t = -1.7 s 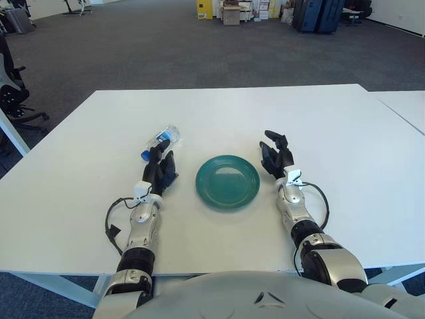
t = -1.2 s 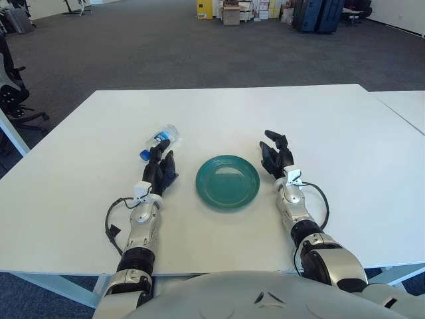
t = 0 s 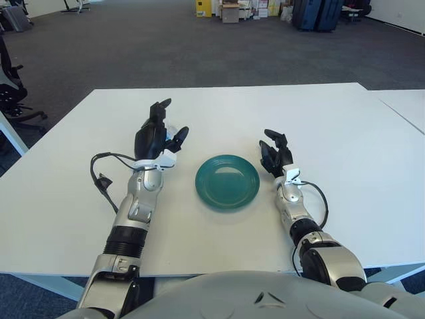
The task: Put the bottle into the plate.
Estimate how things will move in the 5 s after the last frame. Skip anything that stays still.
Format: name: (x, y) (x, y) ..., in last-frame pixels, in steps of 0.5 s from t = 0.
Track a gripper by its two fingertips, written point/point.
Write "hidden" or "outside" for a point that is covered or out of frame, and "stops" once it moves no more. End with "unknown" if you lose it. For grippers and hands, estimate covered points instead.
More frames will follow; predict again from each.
left gripper: (187, 128)/(170, 100) (186, 133)/(170, 106) (185, 139)/(171, 112) (184, 143)/(171, 116) (180, 144)/(167, 117) (176, 146)/(164, 118) (174, 147)/(162, 122) (171, 149)/(160, 126) (169, 151)/(158, 129) stops

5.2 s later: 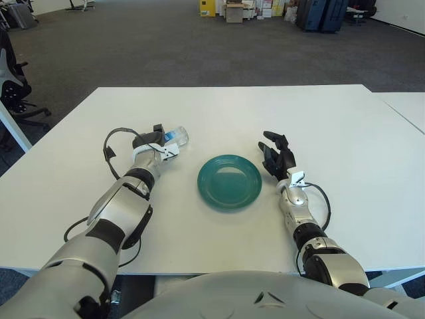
clear plastic bottle with blue cap: (167, 141) (167, 142) (171, 137) (175, 131) (194, 118) (213, 116) (228, 132) (234, 147) (231, 158) (227, 164) (225, 166)
left gripper: (168, 150)/(161, 131) (167, 150)/(163, 132) (170, 145)/(166, 126) (174, 140)/(170, 120) (194, 132)/(190, 104) (212, 131)/(212, 98) (220, 146)/(230, 113) (223, 159)/(240, 128) (219, 169)/(236, 140) (217, 175)/(231, 147) (216, 177)/(227, 150)

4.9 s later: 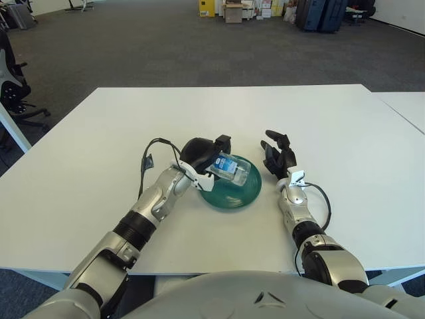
left gripper: (216, 177)/(227, 150) (216, 177)/(227, 150) (216, 178)/(227, 150) (222, 178)/(234, 147) (225, 176)/(238, 140) (225, 174)/(239, 137) (203, 140)/(208, 116) (178, 108)/(175, 98) (171, 124)/(168, 112) (175, 139)/(173, 123) (178, 151)/(177, 131)

